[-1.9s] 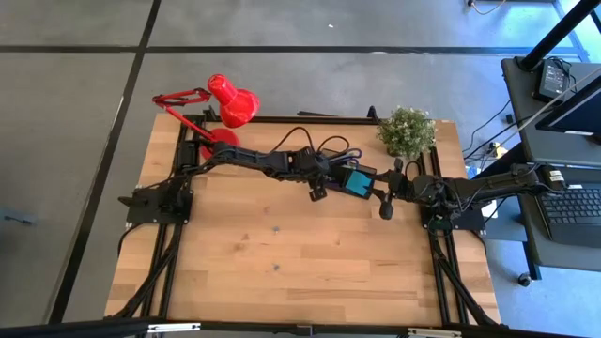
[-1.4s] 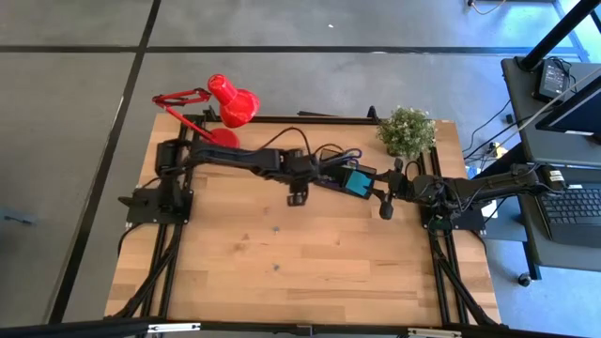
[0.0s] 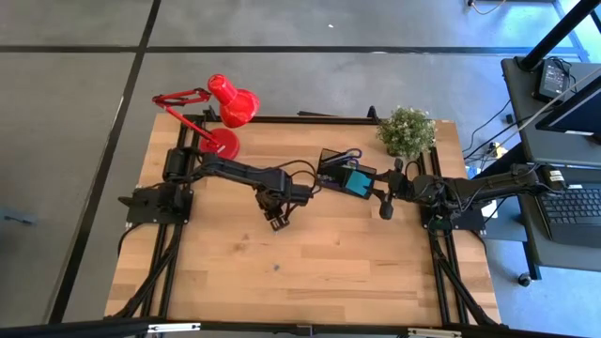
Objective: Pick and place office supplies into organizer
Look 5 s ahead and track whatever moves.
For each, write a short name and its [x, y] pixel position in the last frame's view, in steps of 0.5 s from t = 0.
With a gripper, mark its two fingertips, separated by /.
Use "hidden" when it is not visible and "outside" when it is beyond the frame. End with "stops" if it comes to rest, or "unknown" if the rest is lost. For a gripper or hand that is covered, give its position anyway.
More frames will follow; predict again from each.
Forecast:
robot's left gripper: [265, 207]/[268, 213] [265, 207]/[268, 213] [265, 210]/[268, 216] [264, 209]/[268, 215] [264, 207]/[268, 213] [264, 208]/[267, 213] [263, 209]/[267, 215] [266, 209]/[268, 212] [311, 183]/[312, 185] [325, 176]/[326, 179] [324, 175]/[325, 180]

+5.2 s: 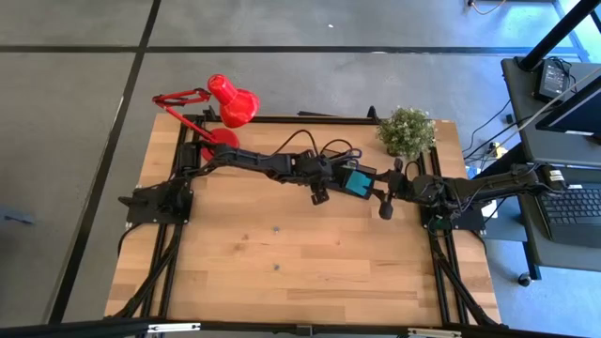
robot's left gripper: [324, 175]/[326, 182] [326, 206]/[326, 214] [305, 226]/[310, 232] [281, 219]/[288, 222] [276, 228]/[283, 230] [275, 229]/[282, 231] [283, 230]/[290, 233] [286, 225]/[292, 228] [287, 225]/[291, 231] [287, 225]/[290, 235] [286, 225]/[289, 235]

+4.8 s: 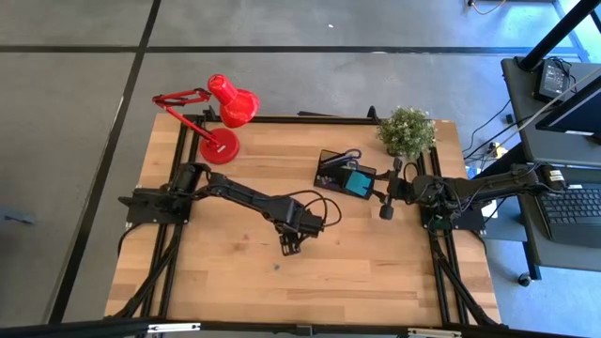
robot's left gripper: [287, 224]/[289, 234] [281, 225]/[284, 235] [284, 224]/[286, 234] [285, 225]/[287, 234] [283, 229]/[284, 234] [297, 222]/[297, 225] [321, 185]/[323, 187] [327, 173]/[328, 175] [326, 176]/[328, 179] [324, 182]/[326, 188] [285, 214]/[288, 221]

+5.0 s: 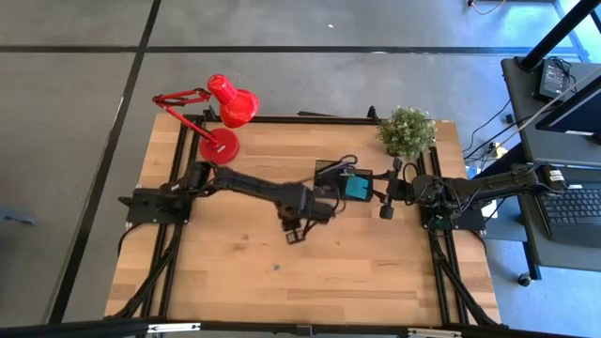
robot's left gripper: [285, 214]/[288, 221] [264, 232]/[268, 239] [249, 231]/[252, 238] [252, 230]/[255, 236] [245, 232]/[249, 238] [240, 234]/[244, 240] [245, 232]/[247, 239] [247, 232]/[247, 238] [247, 233]/[247, 240] stops

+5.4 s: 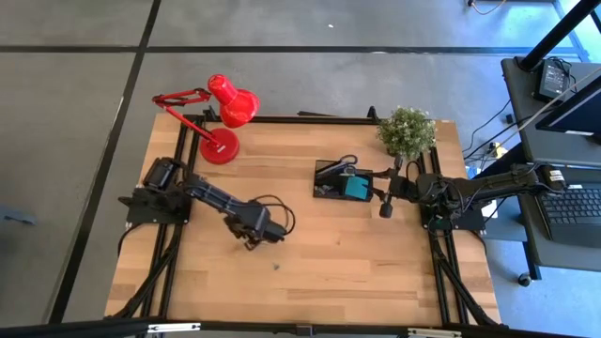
robot's left gripper: [232, 224]/[233, 226] [209, 216]/[211, 217] [214, 207]/[216, 208] [214, 207]/[217, 208] [214, 207]/[217, 208] [214, 208]/[217, 209] [218, 210]/[220, 211] [219, 212]/[226, 215] [218, 211]/[226, 215] [209, 214]/[217, 214] [200, 215]/[209, 214]

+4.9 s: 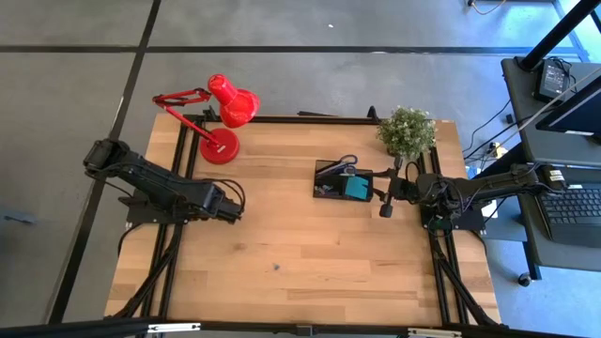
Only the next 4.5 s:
robot's left gripper: [200, 215]/[209, 214] [200, 213]/[209, 212] [201, 215]/[209, 214] [216, 206]/[223, 208] [232, 200]/[236, 206] [218, 205]/[223, 211] [203, 205]/[209, 212] stops

